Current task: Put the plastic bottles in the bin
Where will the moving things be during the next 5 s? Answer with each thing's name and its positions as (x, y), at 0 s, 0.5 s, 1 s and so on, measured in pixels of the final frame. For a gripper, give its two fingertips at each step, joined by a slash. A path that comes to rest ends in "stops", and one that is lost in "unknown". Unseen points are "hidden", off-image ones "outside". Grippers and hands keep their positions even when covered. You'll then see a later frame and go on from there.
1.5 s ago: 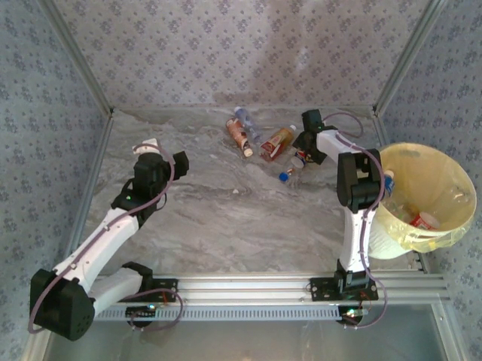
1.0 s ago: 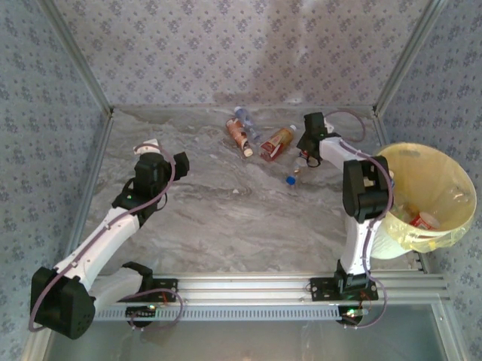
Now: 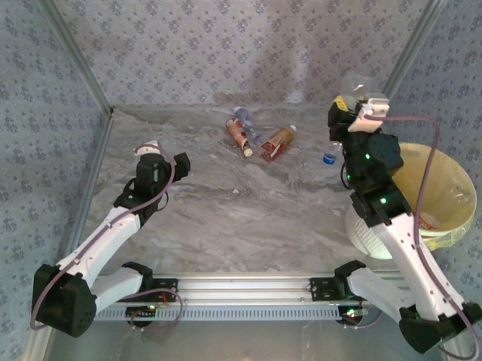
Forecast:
Pepsi bottle with blue cap: (348, 114) (379, 136) (411, 157) (421, 182) (418, 195) stops
bottle with red and gold label: (277, 143) (277, 143) (277, 143) (277, 143) (277, 143) (277, 143) (277, 143) (277, 143) (278, 143) (282, 142) (290, 127)
robot's left gripper: (155, 164)/(181, 156) (157, 165)/(182, 157) (161, 166)/(185, 158) (163, 164)/(188, 156) (163, 164)/(188, 156) (165, 164)/(189, 156) (169, 162)/(193, 153) (175, 164)/(197, 156) (171, 166)/(194, 158) stops
robot's right gripper: (340, 98)/(356, 99) (409, 111)/(428, 117) (435, 135)/(452, 144) (413, 158)/(428, 169) (411, 156)/(439, 177) (377, 134)/(409, 150) (290, 128)/(319, 127) (271, 124)/(296, 132) (271, 130)/(290, 143) (275, 140)/(287, 148) (278, 118)/(292, 121)

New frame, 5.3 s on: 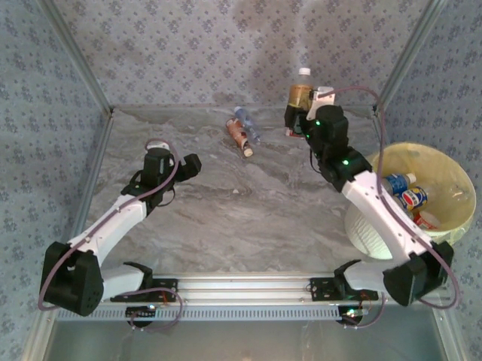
bottle with red and gold label: (299, 105) (360, 115) (408, 165) (405, 182) stops
brown coffee bottle: (239, 136) (239, 136) (239, 136) (239, 136) (239, 136) (239, 136) (239, 136) (239, 136) (239, 137) (235, 140) (227, 142)
clear water bottle with purple label: (248, 125) (248, 125) (248, 125) (248, 125) (248, 125) (248, 125) (248, 125) (248, 125) (256, 121) (269, 113) (276, 108)
robot's left gripper: (172, 169)/(195, 160) (178, 171)/(199, 161) (184, 167)/(204, 157) (185, 168)/(205, 158) (193, 167)/(213, 155) (216, 161)/(238, 153) (232, 155)/(254, 150) (235, 151)/(254, 149) (236, 152)/(247, 152) (229, 158)/(237, 158) (222, 163)/(230, 162)
robot's right gripper: (292, 106)/(309, 107) (352, 117)/(372, 119) (411, 159)/(438, 175) (404, 152)/(439, 174) (365, 137)/(398, 149) (301, 142)/(331, 138) (290, 142)/(321, 138) (295, 141)/(327, 137) (296, 141)/(328, 137) (297, 142)/(329, 139) (289, 144)/(319, 141)

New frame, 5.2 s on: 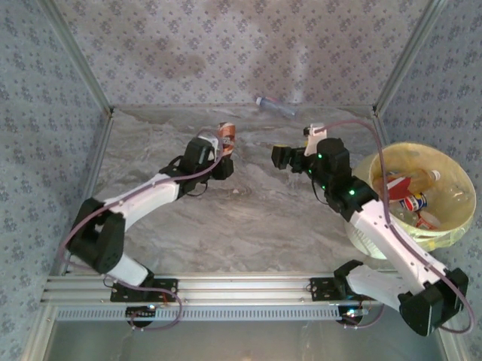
brown coffee bottle: (227, 141) (233, 133) (243, 136) (254, 139) (275, 145) (321, 152) (361, 157) (402, 161) (416, 175) (413, 195) (412, 198)
robot's left gripper: (223, 165)/(231, 165) (228, 155)/(235, 158) (239, 163)/(245, 167) (238, 157)/(251, 165) (232, 153)/(250, 164) (202, 151)/(226, 151) (200, 152)/(223, 151) (203, 154)/(226, 151) (201, 153)/(224, 150) (204, 149)/(227, 147) (204, 151)/(227, 148)
robot's right gripper: (276, 147)/(304, 144) (249, 129)/(266, 133) (237, 117)/(251, 123) (243, 120)/(251, 124) (268, 118)/(279, 120) (314, 130)/(331, 130) (377, 138)/(400, 143) (428, 133)/(452, 144) (444, 144)/(459, 161) (435, 169)/(457, 195) (420, 151)/(453, 178)

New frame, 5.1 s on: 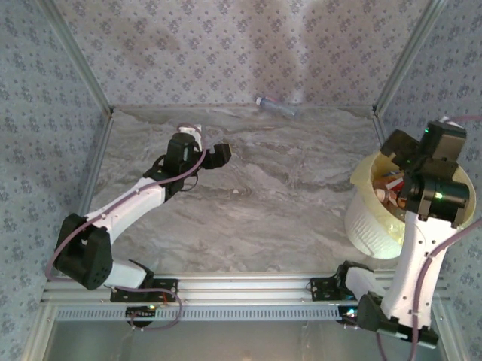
clear water bottle with purple label: (276, 108) (276, 108) (276, 108) (276, 108) (276, 108) (276, 108) (266, 109) (260, 114) (259, 115) (262, 120) (267, 135)
robot's left gripper: (204, 150)/(226, 148) (188, 153)/(210, 147) (183, 156)/(205, 148) (190, 140)/(210, 131) (190, 140)/(211, 130) (192, 146)/(212, 136) (204, 137)/(221, 126) (211, 134)/(226, 122) (214, 133)/(229, 122) (215, 132)/(229, 120) (214, 141)/(227, 128)
robot's right gripper: (399, 142)/(433, 163) (302, 108)/(335, 109) (250, 107)/(276, 103) (264, 92)/(286, 94) (279, 101)/(299, 101) (280, 108)/(299, 109) (267, 114)/(285, 112) (253, 122)/(272, 114) (253, 122)/(271, 114) (259, 128)/(270, 122) (265, 143)/(275, 137)

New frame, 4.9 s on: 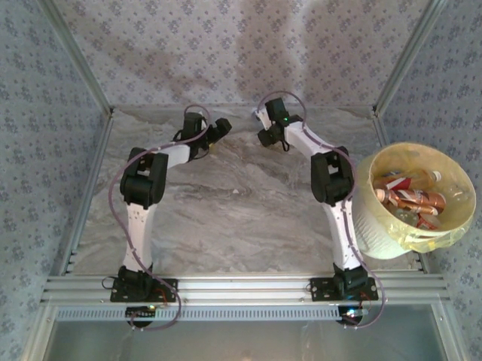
clear water bottle with purple label: (266, 127) (270, 168) (274, 181) (279, 177) (284, 172) (323, 155) (384, 151) (421, 154) (418, 164) stops
robot's left gripper: (215, 138)/(229, 126) (208, 150)/(222, 137) (202, 162)/(217, 149) (199, 164)/(215, 152) (196, 162)/(213, 151) (193, 158)/(211, 147) (196, 161)/(214, 149) (201, 162)/(218, 150) (206, 160)/(223, 149) (207, 158)/(224, 147) (211, 160)/(228, 149)
robot's right gripper: (264, 138)/(274, 133) (269, 182)/(281, 176) (270, 207)/(288, 200) (263, 193)/(278, 188) (274, 179)/(286, 176) (316, 142)/(331, 140) (414, 127)/(429, 139) (423, 140)/(426, 158) (432, 140)/(432, 175) (429, 125)/(435, 160) (426, 127)/(435, 161)

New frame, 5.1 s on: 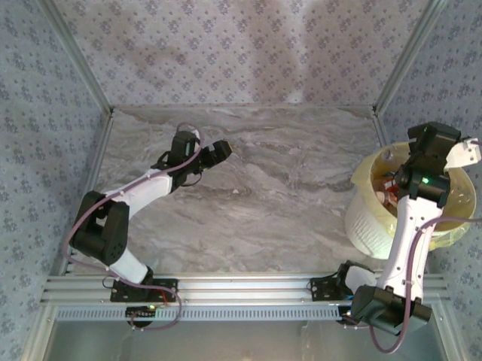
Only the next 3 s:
bottle with red and gold label: (405, 183) (405, 183) (405, 183) (405, 183) (407, 183) (413, 183) (417, 183)
brown coffee bottle: (412, 199) (412, 199) (412, 199) (412, 199) (413, 198) (420, 198) (424, 197)
clear water bottle with purple label: (416, 160) (416, 160) (416, 160) (416, 160) (418, 159) (428, 161) (435, 161)
white bin with yellow liner: (411, 199) (411, 199) (411, 199) (411, 199) (413, 199) (418, 199) (421, 199)
robot's left gripper: (212, 160)/(229, 149) (212, 160)/(230, 150) (194, 153)/(214, 143) (147, 168)/(170, 156) (123, 180)/(149, 171) (136, 177)/(161, 174) (130, 177)/(156, 172)
robot's right gripper: (429, 132)/(437, 166) (414, 111)/(430, 143) (309, 110)/(340, 108) (294, 154)/(320, 146) (302, 169)/(326, 163) (313, 170)/(338, 168) (319, 172)/(344, 172)

